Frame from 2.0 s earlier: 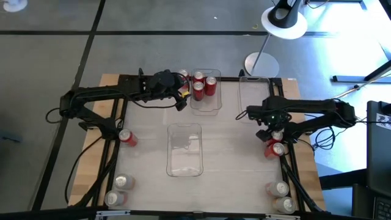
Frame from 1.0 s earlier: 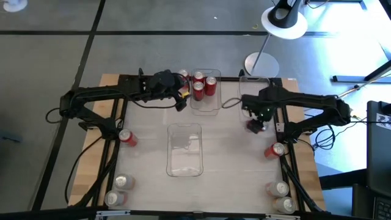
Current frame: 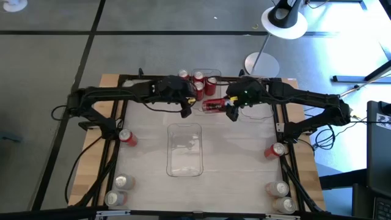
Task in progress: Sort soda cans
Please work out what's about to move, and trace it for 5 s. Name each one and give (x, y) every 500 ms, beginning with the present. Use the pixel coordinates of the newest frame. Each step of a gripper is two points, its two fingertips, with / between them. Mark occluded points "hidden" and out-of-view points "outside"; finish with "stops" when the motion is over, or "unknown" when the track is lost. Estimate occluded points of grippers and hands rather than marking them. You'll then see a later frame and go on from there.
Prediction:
red soda can: (214, 106) (213, 100) (209, 94) (205, 101) (203, 102) (201, 101) (200, 101) stops
robot's right gripper: (220, 107)/(224, 99) (216, 101)/(221, 93) (212, 95)/(216, 90) (211, 98)/(214, 93) (207, 101)/(213, 91) (208, 98)/(211, 94) (206, 100)/(207, 98) (204, 102)/(205, 100) (207, 99)/(208, 97) (205, 103)/(206, 101) (205, 102)/(206, 101)

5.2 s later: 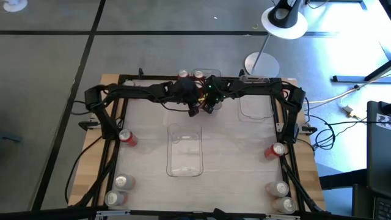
robot's left gripper: (200, 98)/(201, 100) (199, 95)/(199, 96) (191, 98)/(191, 100) (179, 107)/(180, 108) stops
robot's right gripper: (205, 102)/(206, 101) (206, 99)/(207, 97) (220, 98)/(221, 96) (249, 121)/(250, 119) (261, 130)/(264, 126) (265, 143)/(274, 132) (275, 154)/(282, 140) (277, 154)/(282, 139) (275, 158)/(281, 144) (273, 163)/(280, 150) (270, 161)/(276, 152)

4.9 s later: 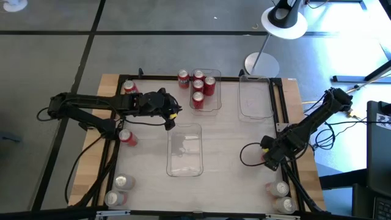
red soda can: (272, 153) (258, 148) (250, 114) hidden hidden hidden hidden (245, 84) stops
robot's right gripper: (270, 161)/(276, 151) (259, 154)/(265, 144) (249, 119)/(257, 111) (250, 95)/(260, 88) (248, 93)/(257, 87) (243, 92)/(252, 87) (243, 91)/(252, 85) (243, 92)/(252, 86) (247, 93)/(257, 86) (246, 98)/(259, 93) (238, 101)/(250, 98)

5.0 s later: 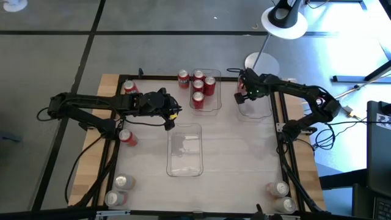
red soda can: (243, 84) (238, 85) (232, 85) (227, 84) stops
clear plastic tray: (254, 98) (245, 99) (240, 97) (237, 96) stops
robot's left gripper: (181, 107)/(182, 109) (181, 107)/(182, 109) (181, 107)/(182, 109) (181, 107)/(182, 109) (181, 107)/(182, 108) (176, 72)/(182, 82) (173, 54)/(180, 64) (180, 61)/(187, 70) (181, 68)/(188, 76) (181, 69)/(187, 77) (181, 74)/(188, 82)
robot's right gripper: (239, 101)/(251, 98) (230, 100)/(242, 97) (223, 97)/(234, 93) (222, 100)/(232, 94) (230, 88)/(242, 81) (234, 84)/(246, 76) (237, 81)/(249, 72) (235, 78)/(247, 69) stops

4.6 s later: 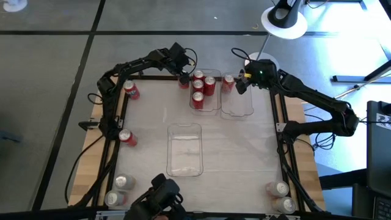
red soda can: (183, 79) (184, 77) (185, 76) (185, 74) (200, 100) (208, 125) (210, 130) stops
robot's left gripper: (181, 71)/(187, 79) (182, 74)/(188, 82) (177, 72)/(183, 79) (182, 67)/(187, 77) (197, 88)/(199, 99) (209, 118)/(210, 129) (211, 122)/(211, 134) (211, 121)/(211, 133) (200, 112)/(200, 126) (186, 114)/(187, 127) (185, 115)/(187, 127)
robot's right gripper: (235, 79)/(246, 70) (235, 79)/(246, 70) (236, 82)/(248, 74) (232, 89)/(241, 80) (223, 105)/(228, 91) (230, 117)/(237, 104) (224, 122)/(231, 108) (224, 124)/(231, 111) (218, 125)/(224, 112) (208, 131)/(212, 117) (206, 134)/(210, 121)

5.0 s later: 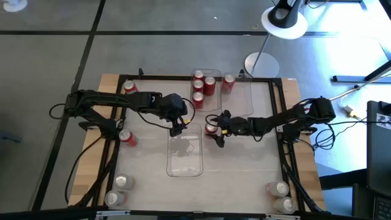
red soda can: (211, 130) (224, 113) (237, 97) (242, 90) stops
robot's left gripper: (185, 115)/(187, 127) (185, 115)/(187, 127) (185, 115)/(187, 127) (186, 115)/(188, 128) (187, 117)/(188, 130) (187, 117)/(188, 130) (186, 116)/(187, 129) (159, 86)/(168, 98) (135, 71)/(146, 78) (129, 77)/(139, 85) (126, 79)/(136, 86)
robot's right gripper: (206, 134)/(210, 121) (207, 129)/(210, 119) (233, 99)/(240, 91) (240, 83)/(249, 79) (237, 83)/(247, 81) (235, 84)/(246, 82) (237, 83)/(250, 79) (243, 81)/(257, 75) (242, 83)/(254, 78) stops

